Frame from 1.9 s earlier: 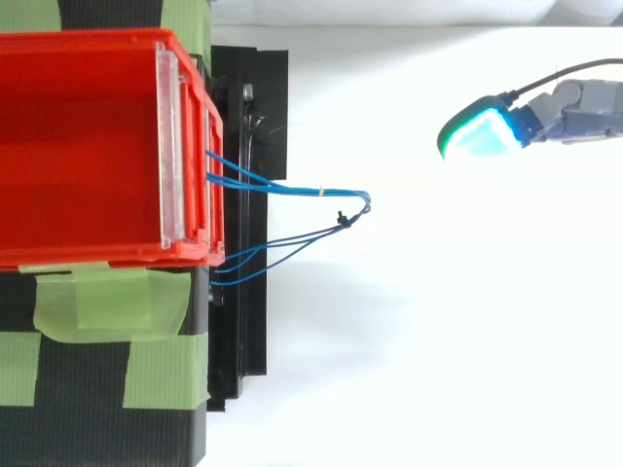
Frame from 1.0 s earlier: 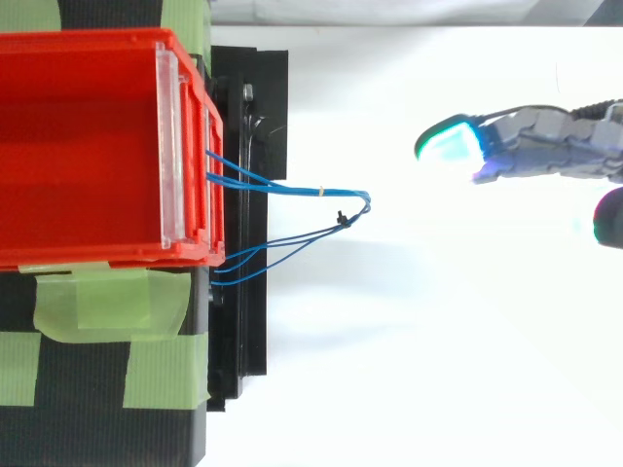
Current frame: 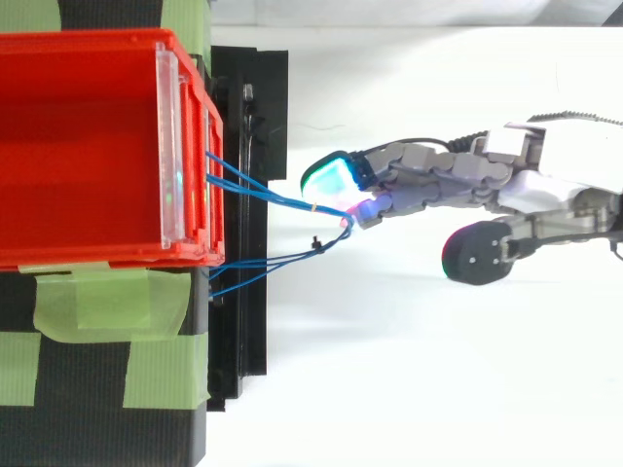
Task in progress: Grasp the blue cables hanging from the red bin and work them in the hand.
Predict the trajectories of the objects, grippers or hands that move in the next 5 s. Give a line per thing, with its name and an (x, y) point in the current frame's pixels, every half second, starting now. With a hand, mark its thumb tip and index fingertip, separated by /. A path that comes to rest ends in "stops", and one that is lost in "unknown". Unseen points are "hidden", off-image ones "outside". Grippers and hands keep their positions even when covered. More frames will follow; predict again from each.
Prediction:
blue cable bundle: (278, 221) (300, 231) (322, 241) (329, 229) (333, 212) (336, 197) (339, 172) (345, 138) (351, 121) (356, 116) (359, 109)
robot hand with glowing fingertips: (447, 259)/(310, 197) (422, 273)/(296, 218) (396, 287)/(283, 239) (384, 278)/(284, 245) (375, 262)/(289, 247) (355, 246)/(285, 247) (337, 195)/(282, 215) (348, 126)/(299, 169) (355, 95)/(318, 151) (353, 88)/(335, 150) (357, 80)/(346, 145)

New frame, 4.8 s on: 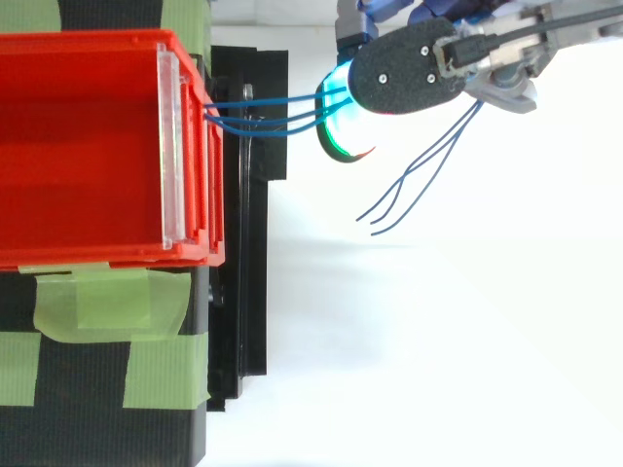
blue cable bundle: (358, 113) (360, 103) (362, 95) (363, 92) (363, 75) (360, 64) stops
robot hand with glowing fingertips: (352, 84)/(345, 150) (364, 75)/(348, 137) (373, 67)/(351, 128) (370, 53)/(357, 124) (360, 21)/(370, 96) (357, 9)/(368, 77) (359, 12)/(370, 79) (360, 16)/(371, 81) (360, 19)/(371, 80) (356, 15)/(368, 68) (360, 22)/(358, 63)

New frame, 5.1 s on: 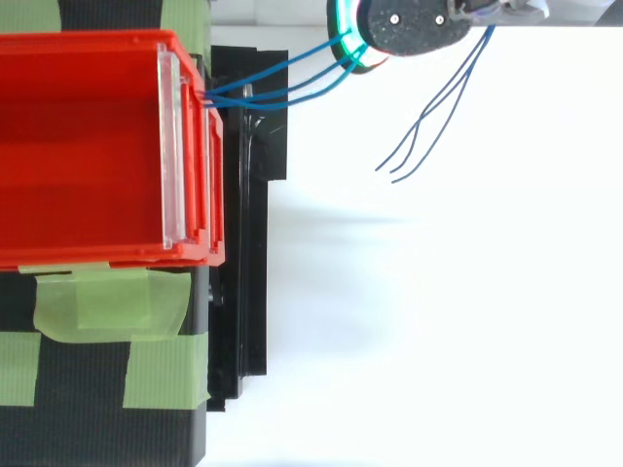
blue cable bundle: (362, 66) (358, 66) (360, 68) (362, 68) (350, 56) (351, 56) (354, 55) (357, 57) (365, 71) (378, 94) (387, 111)
robot hand with glowing fingertips: (361, 23)/(356, 62) (344, 34)/(349, 56) (346, 44)/(349, 58) (349, 48)/(350, 59) (333, 23)/(323, 44) (334, 29)/(320, 43) (342, 40)/(317, 41) (350, 53)/(317, 45) (367, 79)/(326, 74) (391, 123)/(337, 114) (411, 158)/(338, 142)

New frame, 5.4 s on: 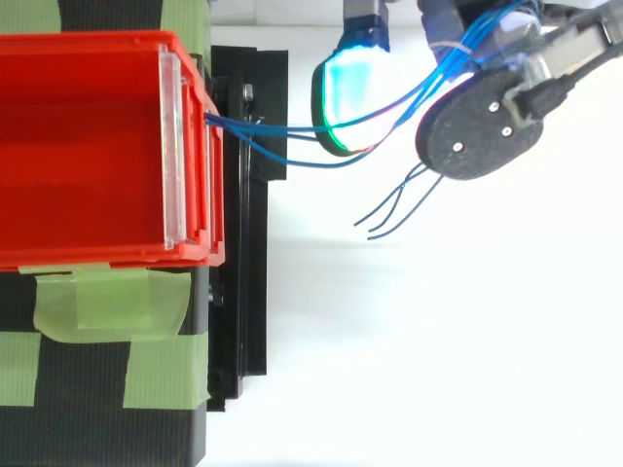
blue cable bundle: (387, 114) (393, 126) (397, 139) stops
robot hand with glowing fingertips: (425, 156)/(342, 146) (439, 155)/(366, 161) (435, 162)/(391, 175) (432, 170)/(389, 176) stops

